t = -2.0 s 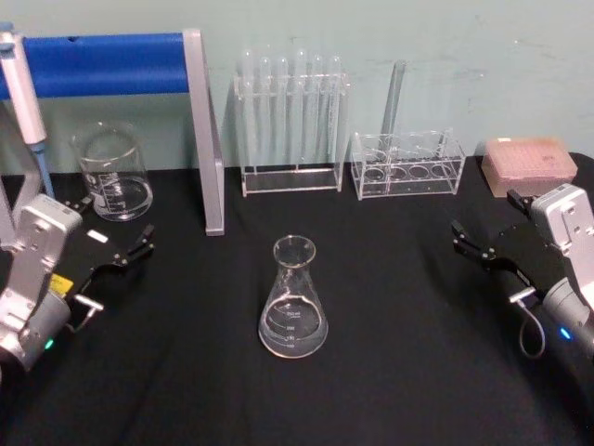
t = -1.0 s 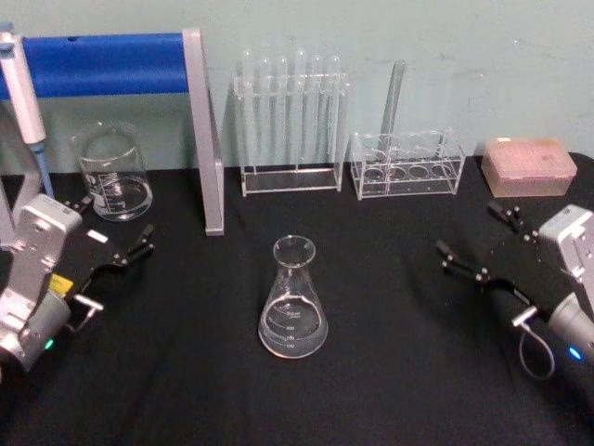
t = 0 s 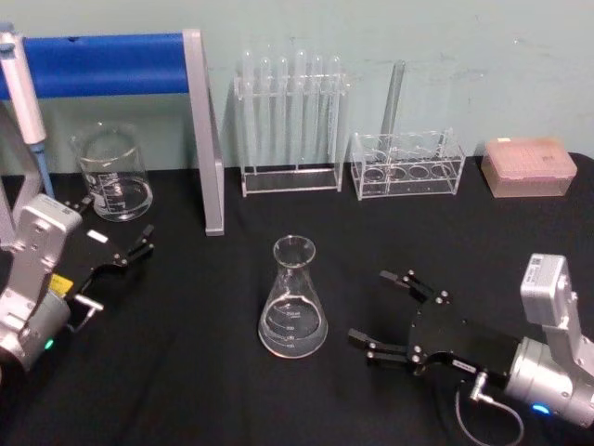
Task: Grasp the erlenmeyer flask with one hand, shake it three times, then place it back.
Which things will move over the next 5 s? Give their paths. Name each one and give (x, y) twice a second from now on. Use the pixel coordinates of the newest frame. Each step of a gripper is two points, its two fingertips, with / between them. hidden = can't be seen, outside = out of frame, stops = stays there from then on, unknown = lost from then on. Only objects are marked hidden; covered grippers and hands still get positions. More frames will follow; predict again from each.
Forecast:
glass erlenmeyer flask: (293, 300) (293, 300) (293, 300) (293, 300) (293, 300) (293, 300) (293, 300) (294, 300) (304, 273) (336, 218) (380, 179)
robot's right gripper: (355, 334)/(384, 279) (320, 321)/(349, 268) (291, 302)/(319, 253) (276, 294)/(304, 246) (275, 292)/(303, 244) (276, 292)/(304, 244) (278, 284)/(299, 249) (283, 277)/(295, 255) (289, 255)/(304, 235) (339, 169)/(362, 155) (387, 137)/(414, 127)

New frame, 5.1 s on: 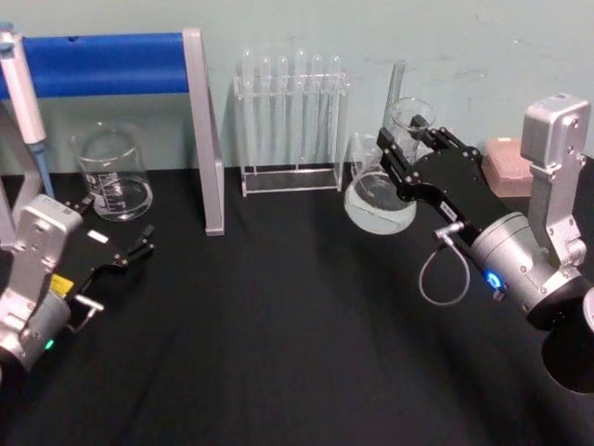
glass erlenmeyer flask: (389, 171) (377, 179) (286, 230) (247, 259) (337, 228) (427, 196) (416, 196) (339, 219) (281, 233) (343, 200) (451, 182)
robot's right gripper: (389, 137)/(416, 127) (372, 148)/(398, 136) (278, 200)/(299, 179) (236, 231)/(255, 206) (325, 174)/(349, 158) (448, 147)/(477, 138) (444, 157)/(473, 147) (337, 184)/(362, 168) (270, 204)/(293, 184) (335, 168)/(360, 154) (451, 148)/(480, 139)

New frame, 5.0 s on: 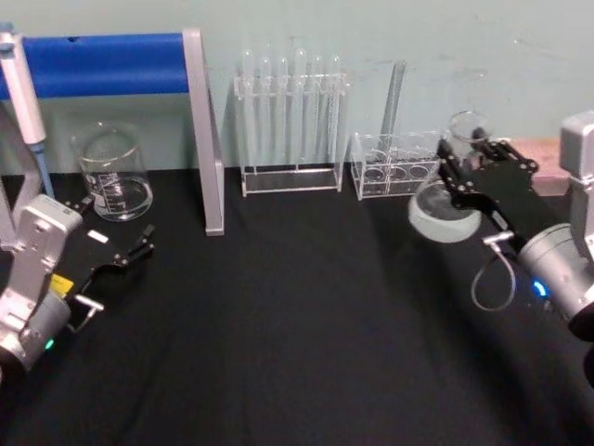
glass erlenmeyer flask: (451, 182) (388, 209) (325, 236) (293, 245) (366, 215) (437, 192) (400, 208) (320, 236) (301, 245) (304, 251) (307, 259)
robot's right gripper: (451, 148)/(480, 139) (440, 156)/(468, 146) (313, 206)/(336, 187) (271, 224)/(293, 202) (359, 174)/(384, 160) (453, 158)/(482, 149) (399, 171)/(426, 159) (300, 210)/(323, 192) (289, 215)/(311, 196) (295, 221)/(316, 201) (298, 233)/(316, 212)

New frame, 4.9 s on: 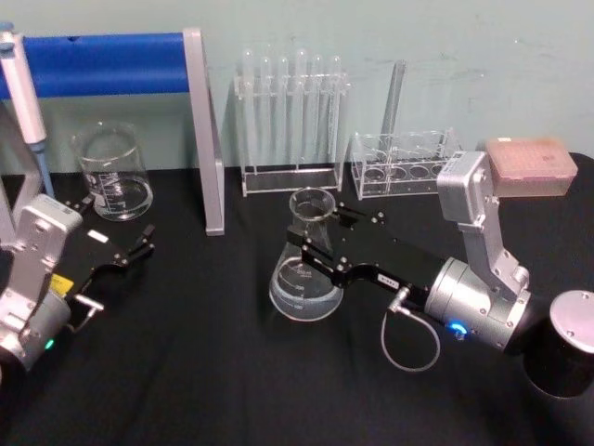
glass erlenmeyer flask: (307, 258) (308, 260) (301, 267) (298, 277) (295, 283) (292, 289) stops
robot's right gripper: (297, 231)/(315, 210) (297, 234)/(314, 214) (289, 242)/(305, 222) (286, 251)/(301, 231) (281, 259)/(296, 238) (278, 265)/(292, 244) (278, 267)/(293, 247) (278, 268)/(292, 247) (278, 268)/(293, 247) (272, 279)/(299, 238) (271, 281)/(301, 236)

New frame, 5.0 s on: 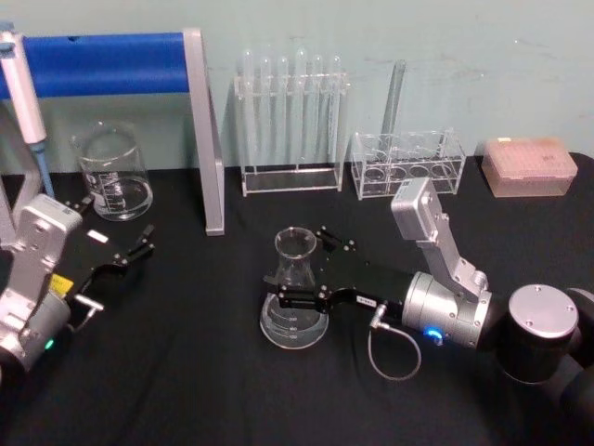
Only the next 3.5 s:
robot's right gripper: (271, 281)/(301, 236) (277, 287)/(308, 240) (311, 299)/(342, 254) (349, 271)/(389, 234) (350, 212)/(399, 185) (368, 202)/(419, 183) (378, 221)/(428, 204) (378, 237)/(427, 218)

